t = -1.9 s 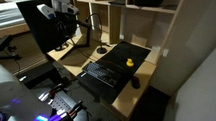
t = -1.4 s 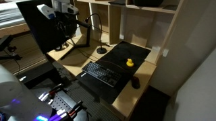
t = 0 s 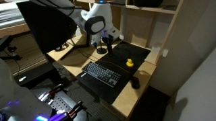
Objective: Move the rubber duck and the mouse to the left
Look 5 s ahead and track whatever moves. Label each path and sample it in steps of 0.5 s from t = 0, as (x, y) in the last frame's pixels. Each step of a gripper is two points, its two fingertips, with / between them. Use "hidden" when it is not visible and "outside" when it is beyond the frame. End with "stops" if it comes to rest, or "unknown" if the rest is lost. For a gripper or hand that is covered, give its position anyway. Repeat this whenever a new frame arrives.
yellow rubber duck: (130, 63) (130, 63) (130, 63) (130, 63) (130, 63) (130, 63) (130, 63) (127, 62) (120, 60) (113, 59) (103, 60)
gripper: (111, 56)/(110, 48) (120, 60)/(120, 52) (123, 63)/(127, 56) (124, 62)/(129, 55) (125, 61)/(131, 56) (127, 63)/(133, 58) (129, 63)/(133, 61) (130, 63)/(131, 62) (123, 59)/(124, 58) (112, 60)/(113, 58) (103, 60)/(104, 59)

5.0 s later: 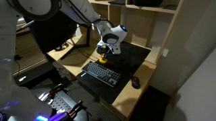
yellow rubber duck: (103, 60) (93, 60) (94, 57) stops
gripper: (103, 60)/(104, 59) (92, 60)/(93, 59) (94, 56)/(95, 55) (95, 57)/(95, 55) (96, 57)/(96, 54) (98, 59)/(99, 54) (111, 60)/(113, 54) (115, 59)/(119, 53) (128, 65)/(135, 59) (129, 68)/(137, 63) (133, 79)/(143, 75)

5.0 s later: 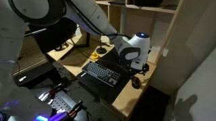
black wired computer mouse: (136, 82) (136, 82) (136, 82) (136, 82) (137, 82) (138, 72) (130, 56) (122, 55) (110, 56) (103, 58) (103, 59)
gripper: (133, 79)/(143, 75) (132, 80)/(142, 77) (132, 83)/(142, 80) (131, 85)/(141, 83) (133, 84)/(140, 83) (135, 75)/(141, 73) (127, 56)/(132, 53) (123, 58)/(128, 54) (106, 58)/(109, 54) (104, 59)/(107, 56) (99, 63)/(101, 60)

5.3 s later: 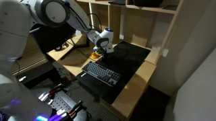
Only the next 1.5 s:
gripper: (104, 62)/(106, 59) (102, 61)/(105, 56) (105, 52)/(109, 47) (107, 49)/(112, 45)

